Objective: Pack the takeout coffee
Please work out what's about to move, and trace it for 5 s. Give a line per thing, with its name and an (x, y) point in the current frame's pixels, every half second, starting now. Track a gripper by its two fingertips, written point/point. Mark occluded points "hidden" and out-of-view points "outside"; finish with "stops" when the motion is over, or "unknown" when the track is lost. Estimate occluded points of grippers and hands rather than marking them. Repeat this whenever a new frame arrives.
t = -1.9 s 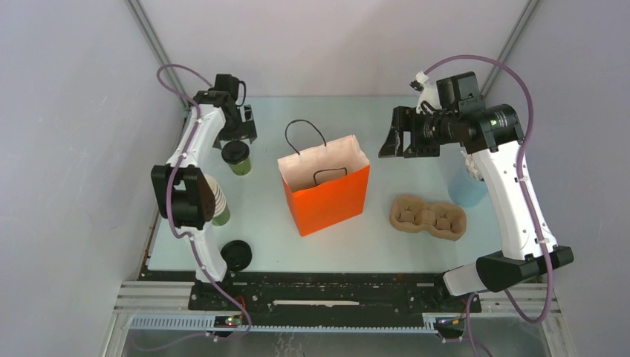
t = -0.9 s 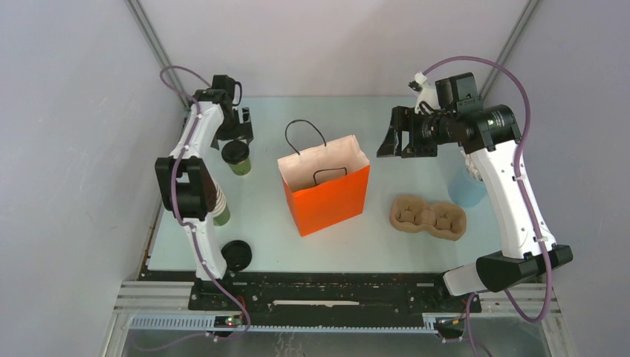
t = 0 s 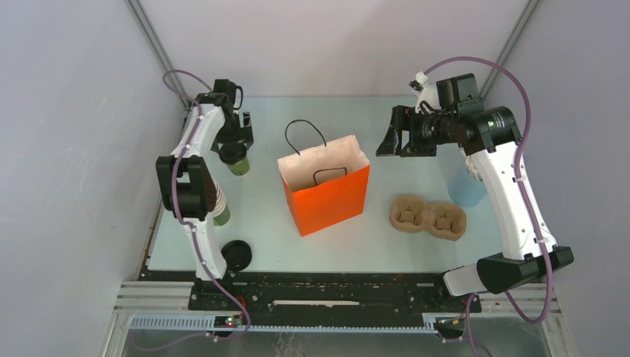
green coffee cup with black lid: (237, 158) (237, 158) (237, 158) (237, 158) (237, 158) (231, 150) (229, 145) (232, 148) (235, 155) (237, 161) (233, 161)
robot's left gripper: (220, 152)/(246, 148) (220, 152)/(247, 148) (220, 151)/(246, 146) (221, 152)/(246, 148) (222, 152)/(245, 147) (218, 149)/(241, 143) (203, 143)/(229, 132) (206, 153)/(231, 143) (207, 157)/(232, 150) (208, 163)/(233, 161) (203, 164)/(228, 162)
robot's right gripper: (379, 152)/(401, 153) (378, 152)/(400, 153) (378, 153)/(400, 155) (377, 153)/(399, 154) (377, 153)/(399, 154) (373, 150)/(395, 152) (355, 148)/(371, 146) (356, 148)/(361, 147) (351, 147)/(351, 147) (338, 140)/(338, 140) (337, 146)/(337, 146)

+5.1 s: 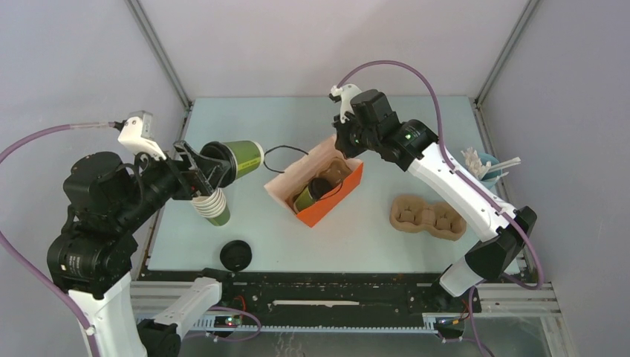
orange paper bag: (316, 181) (317, 180) (327, 181) (329, 179) (329, 178) (329, 178) (329, 178) (329, 180) (332, 184) (334, 192) (333, 208)
green coffee cup with black lid: (312, 195) (313, 194) hidden hidden hidden hidden hidden hidden hidden (324, 199) (327, 209)
brown cardboard cup carrier: (321, 186) (322, 186) (329, 192) hidden hidden hidden hidden hidden (333, 193) (334, 199) (332, 206)
robot's left gripper: (203, 162)/(228, 160) (203, 164)/(228, 161) (201, 171)/(228, 163) (228, 150)/(251, 145) (228, 153)/(250, 149) (223, 156)/(250, 150) (267, 149)/(291, 137) (288, 163)/(301, 159) (289, 157)/(291, 157) (298, 171)/(298, 171) (306, 187)/(306, 187)
robot's right gripper: (337, 146)/(337, 146) (339, 144)/(339, 144) (355, 146)/(355, 146) (358, 146)/(375, 144) (360, 138)/(382, 134) (349, 142)/(370, 137) (337, 142)/(348, 140) (326, 162)/(329, 161) (332, 171)/(334, 170) (337, 206)/(340, 204) (343, 198)/(354, 193)

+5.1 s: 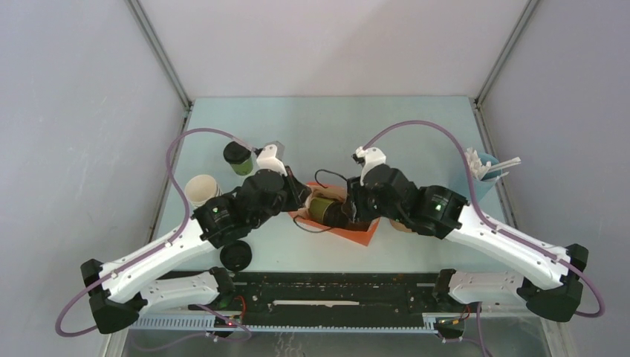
green coffee cup with black lid: (328, 212) (323, 209) (321, 200) (323, 203) (325, 202) (328, 202) hidden hidden hidden hidden hidden
robot's left gripper: (310, 190)/(310, 190) (291, 177)/(291, 177) (293, 188)/(293, 188) (303, 192)/(303, 192) (303, 192)/(303, 192) (307, 194)/(307, 194) (305, 194)/(305, 194) (305, 195)/(305, 195) (305, 196)/(305, 196) (304, 194)/(304, 194) (296, 188)/(296, 188)
robot's right gripper: (344, 207)/(354, 204) (348, 190)/(359, 186) (331, 195)/(344, 189) (339, 208)/(351, 203) (342, 224)/(348, 214) (333, 229)/(338, 212) (329, 222)/(334, 195) (332, 218)/(336, 192) (331, 214)/(335, 192) (336, 219)/(339, 197) (348, 226)/(351, 204)

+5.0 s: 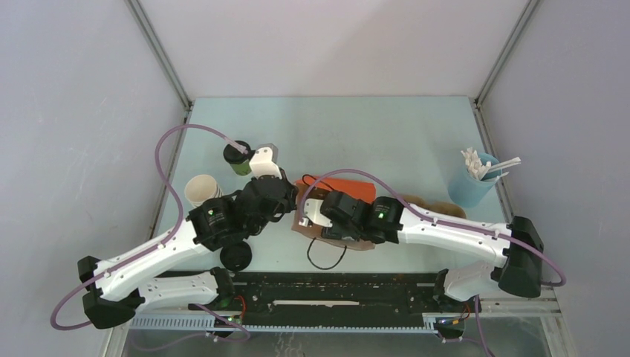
orange paper bag: (335, 213) (335, 214) (336, 215) (334, 214) (332, 214) (330, 213) (332, 207) (331, 202) (329, 196) (336, 185) (334, 178)
green coffee cup with black lid: hidden hidden hidden hidden hidden hidden hidden hidden hidden (340, 150) (344, 126)
robot's left gripper: (297, 188)/(297, 188) (292, 188)/(292, 188) (295, 186)/(295, 186) (294, 186)/(294, 186) (300, 185)/(300, 185) (296, 186)/(296, 186) (296, 185)/(296, 185) (296, 183)/(296, 183) (292, 178)/(292, 178) (298, 164)/(298, 164) (281, 152)/(310, 147)
robot's right gripper: (347, 225)/(350, 203) (359, 226)/(363, 205) (359, 223)/(363, 204) (346, 212)/(349, 205) (340, 222)/(345, 199) (340, 224)/(344, 196) (340, 218)/(343, 195) (338, 206)/(341, 189) (326, 195)/(335, 178) (345, 139)/(355, 138) (367, 114)/(366, 128)

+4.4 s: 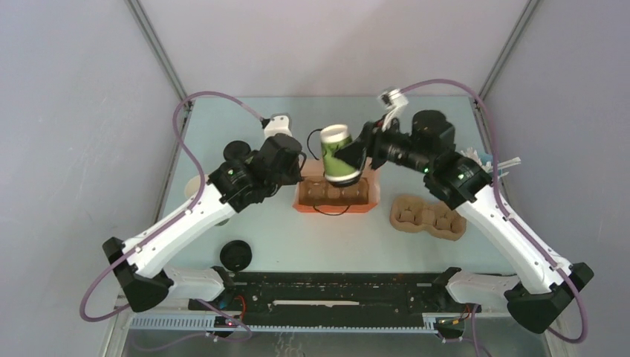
orange paper bag: (337, 186) (334, 179) (332, 173) stops
green coffee cup with black lid: (340, 155) (344, 131) (346, 107) (330, 103) (324, 103) (318, 104) (314, 107) (310, 110) (312, 112) (324, 130) (359, 203)
robot's left gripper: (297, 167)/(297, 167) (283, 154)/(310, 150) (299, 120)/(318, 114) (303, 122)/(319, 110) (301, 124)/(314, 114) (298, 128)/(310, 115) (298, 129)/(307, 119) (294, 133)/(302, 123) (295, 134)/(303, 124) (266, 151)/(281, 144) (261, 168)/(281, 168)
robot's right gripper: (336, 152)/(348, 146) (366, 119)/(367, 131) (357, 94)/(351, 112) (343, 90)/(336, 108) (331, 94)/(325, 110) (325, 96)/(320, 112) (324, 95)/(318, 117) (324, 102)/(322, 126) (316, 103)/(316, 123) (334, 113)/(332, 134) (365, 190)/(367, 216)

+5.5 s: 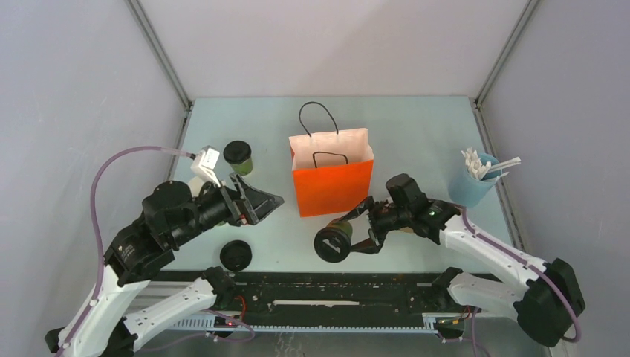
green coffee cup with black lid: (335, 240) (316, 244) (306, 240) (304, 239) (304, 239) (302, 237) (302, 237) (305, 235) (304, 235) (299, 235) (306, 238)
robot's left gripper: (264, 199)/(284, 198) (275, 231)/(296, 235) (289, 228)/(319, 237) (283, 233)/(313, 243) (284, 233)/(313, 243) (281, 233)/(311, 240) (280, 234)/(310, 239) (278, 240)/(307, 244) (281, 240)/(307, 243) (274, 237)/(302, 242) (298, 234)/(322, 250)
robot's right gripper: (334, 225)/(344, 250) (315, 227)/(323, 252) (303, 225)/(311, 249) (302, 223)/(309, 247) (303, 223)/(310, 248) (302, 222)/(309, 246) (302, 222)/(309, 247) (302, 222)/(309, 246) (301, 221)/(308, 246) (318, 216)/(328, 245) (393, 171)/(410, 190)

